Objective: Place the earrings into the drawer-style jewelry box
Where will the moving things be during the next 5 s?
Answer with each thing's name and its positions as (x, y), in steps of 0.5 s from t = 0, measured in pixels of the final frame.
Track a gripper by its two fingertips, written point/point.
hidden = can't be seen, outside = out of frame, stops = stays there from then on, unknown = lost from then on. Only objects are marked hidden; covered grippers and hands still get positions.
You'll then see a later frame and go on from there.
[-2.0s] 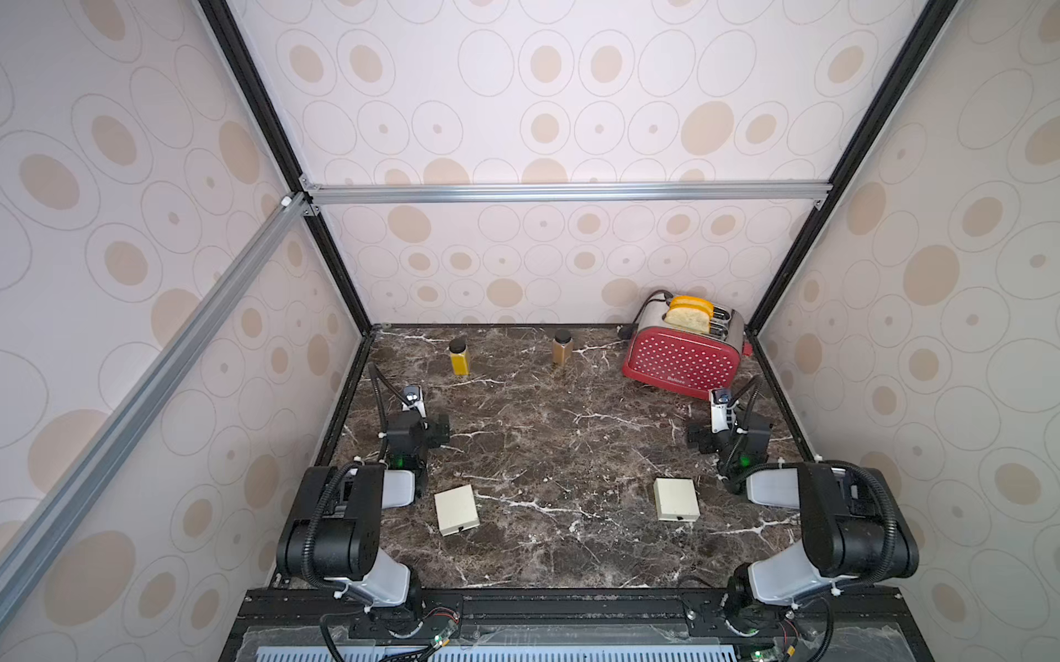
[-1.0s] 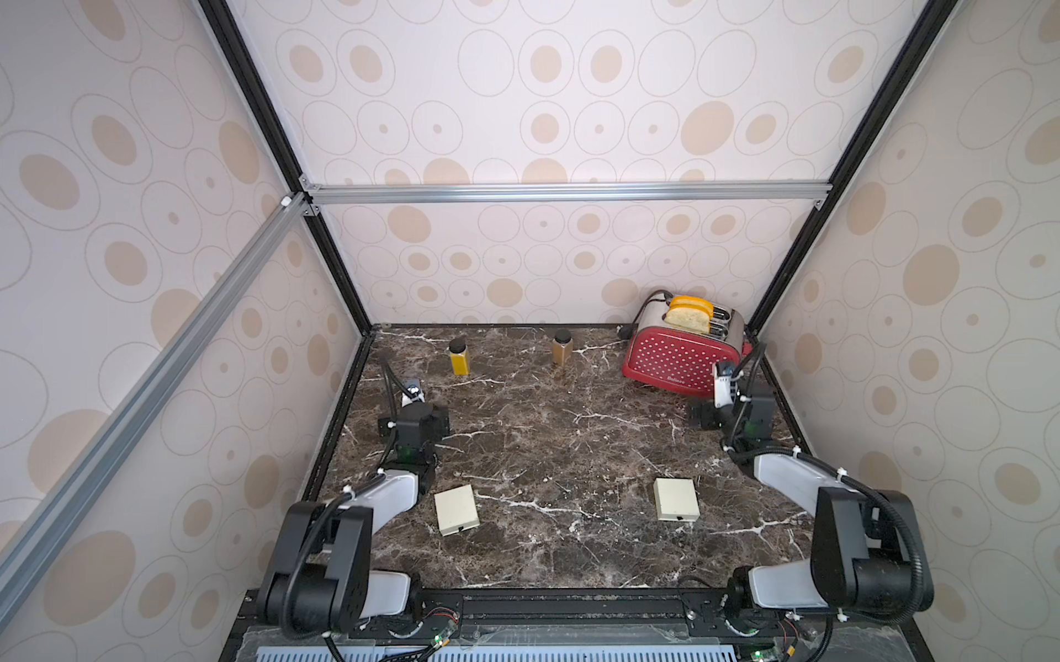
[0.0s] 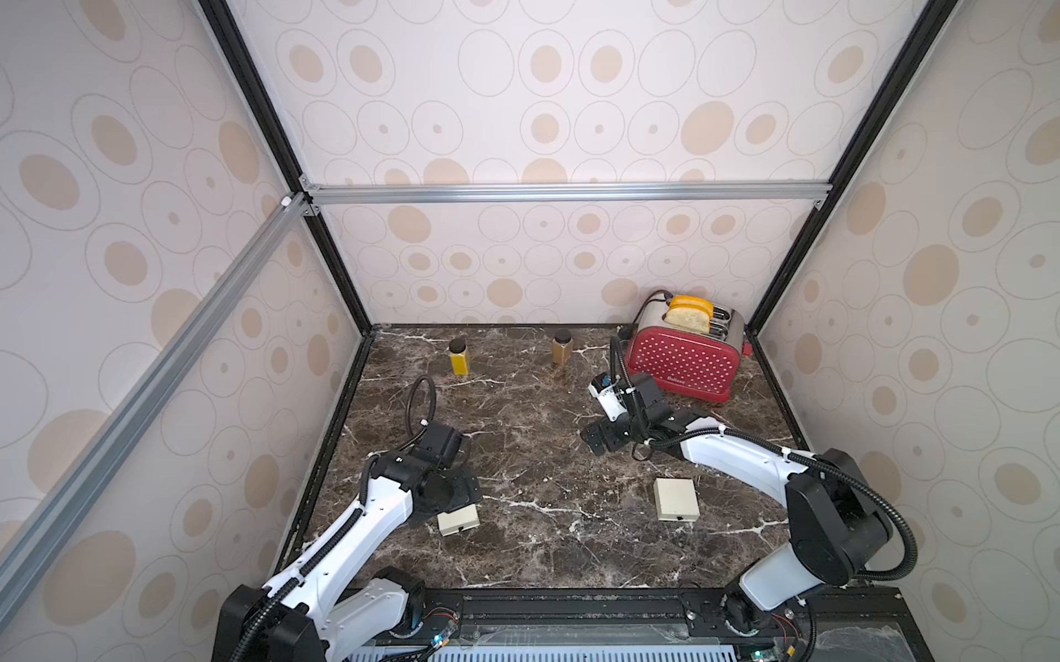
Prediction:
cream drawer-style jewelry box: (457, 510) (457, 510) (490, 458) (494, 449) (505, 443) (522, 440) stops
robot's left gripper: (435, 514)/(476, 494) (459, 525)/(497, 504) (486, 480)/(521, 465) (482, 444)/(517, 428) (488, 443)/(520, 428) (505, 439)/(538, 427) (508, 428)/(541, 417) (503, 441)/(523, 433) (506, 444)/(520, 438) stops
robot's right gripper: (582, 433)/(614, 419) (579, 436)/(610, 422) (579, 438)/(611, 425) (575, 444)/(606, 433) (555, 430)/(584, 425) (554, 426)/(572, 424) (545, 425)/(554, 426) (545, 432)/(551, 435) (541, 438)/(546, 440) stops

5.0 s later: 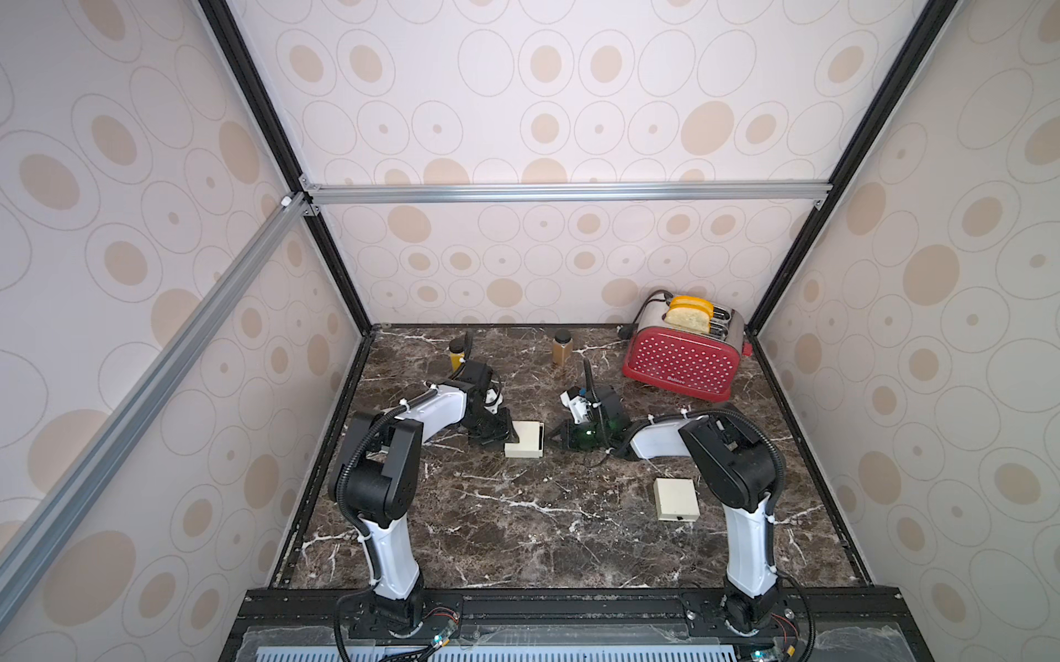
robot's right gripper: (545, 441)/(545, 441) (560, 443)/(560, 443) (566, 444)/(566, 444) (566, 440)/(566, 440) (565, 439)/(565, 439) (563, 440)/(568, 441) (565, 438)/(573, 439) stops

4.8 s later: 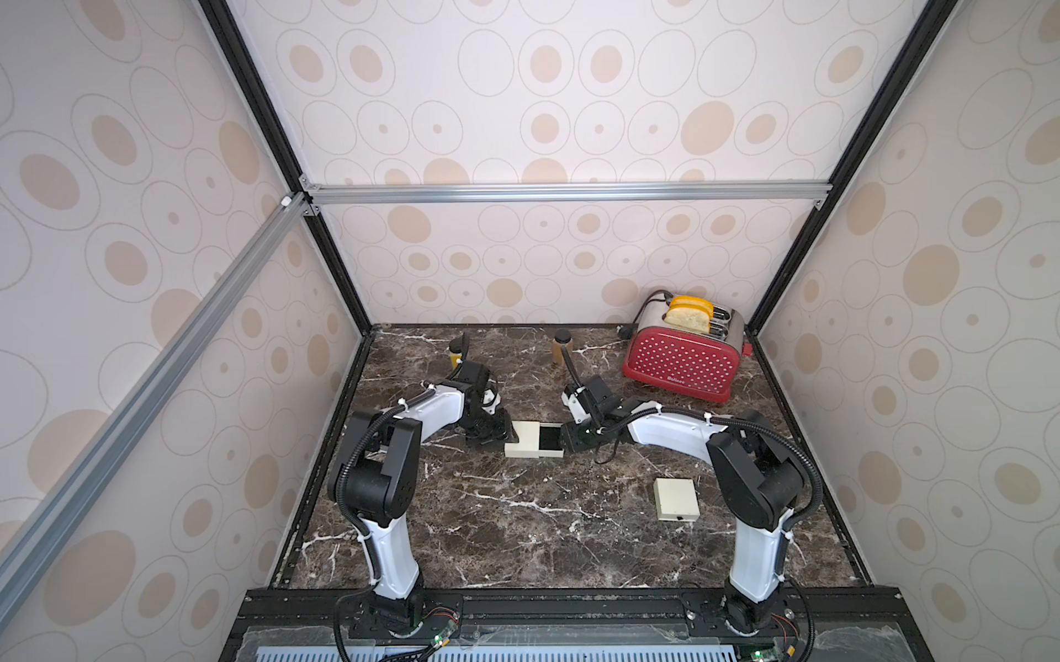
small silver earring: (619, 473) (619, 473) (619, 473) (619, 473) (619, 473) (619, 473) (610, 461) (588, 431) (584, 420) (586, 412) (588, 405)
robot's left gripper: (502, 447)/(517, 440) (497, 448)/(522, 439) (572, 464)/(598, 470) (603, 464)/(615, 468) (603, 471)/(612, 475) (607, 474)/(611, 476) (607, 473)/(607, 473) (581, 427)/(581, 427) (585, 415)/(586, 415) (586, 408)/(586, 408) (585, 406)/(585, 406)
robot's right gripper: (560, 443)/(576, 441) (566, 436)/(584, 434) (622, 457)/(660, 456) (654, 450)/(692, 459) (652, 448)/(689, 458) (650, 449)/(686, 459) (646, 450)/(682, 459) (617, 440)/(635, 440) (592, 420)/(603, 420) (585, 413)/(590, 413) (584, 407)/(587, 407)

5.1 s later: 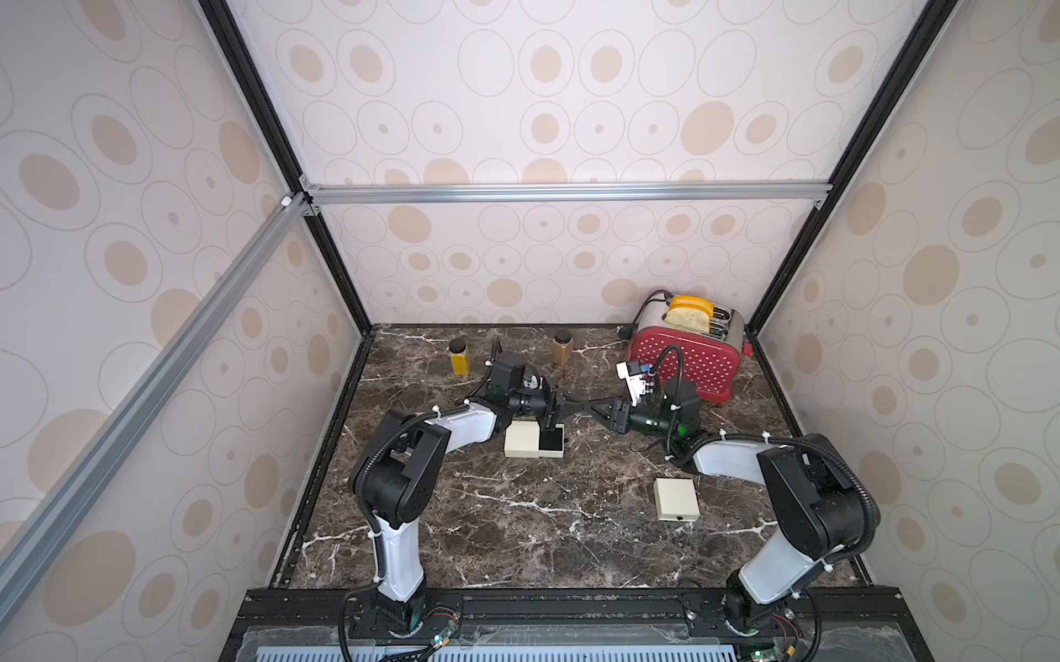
small silver earring: (588, 404) (586, 404) (585, 405) (581, 408) (576, 413) (573, 417) (552, 424) hidden hidden hidden hidden
robot's left gripper: (585, 406)/(585, 406) (584, 405)/(584, 405) (583, 406)/(583, 406) (582, 406)/(582, 406) (574, 418)/(579, 404) (541, 432)/(557, 411) (488, 446)/(516, 422) stops
robot's right gripper: (584, 407)/(587, 407) (583, 407)/(586, 407) (584, 407)/(586, 408) (582, 407)/(583, 407) (575, 414)/(576, 414) (573, 417)/(574, 417) (552, 420)/(552, 420) (552, 428)/(552, 428) stops

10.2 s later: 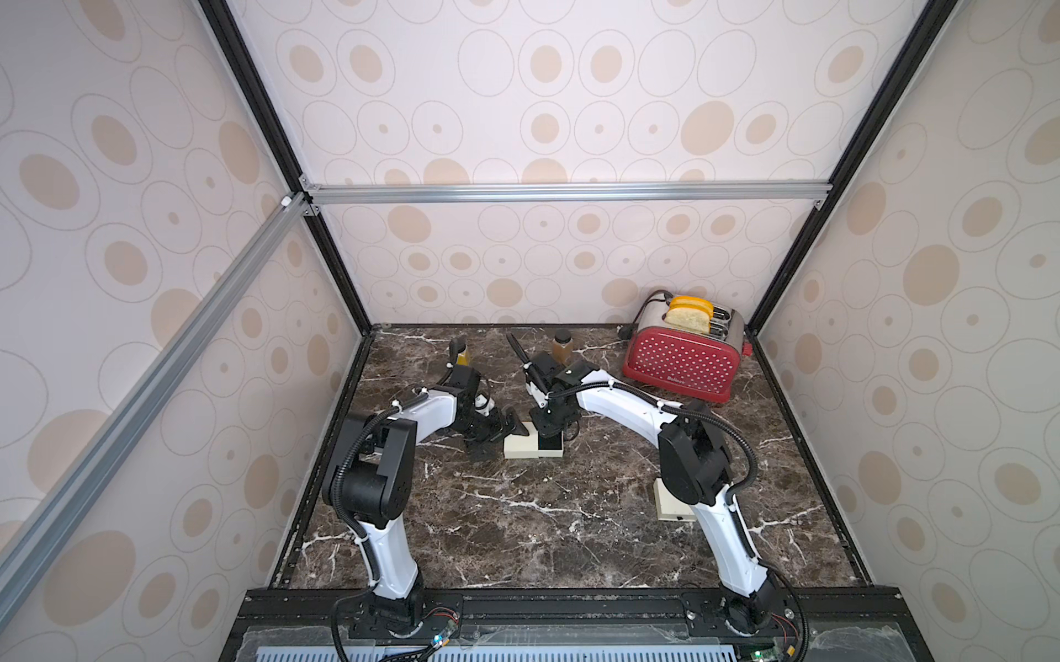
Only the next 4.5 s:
small silver earring: (621, 439) (621, 439) (621, 439) (621, 439) (621, 439) hidden (621, 439) (619, 436) (611, 423) (603, 411)
robot's left gripper: (501, 456)/(528, 434) (501, 456)/(529, 434) (502, 456)/(529, 434) (502, 456)/(529, 434) (506, 449)/(538, 433) (593, 424)/(611, 427) (603, 427)/(611, 430) (605, 433)/(611, 435) stops
robot's right gripper: (545, 431)/(549, 430) (545, 431)/(548, 430) (544, 435)/(547, 434) (543, 436)/(547, 434) (554, 427)/(574, 420) (646, 442)/(686, 448) (648, 434)/(684, 444) (644, 438)/(680, 448) (643, 438)/(679, 449) (634, 427)/(662, 431)

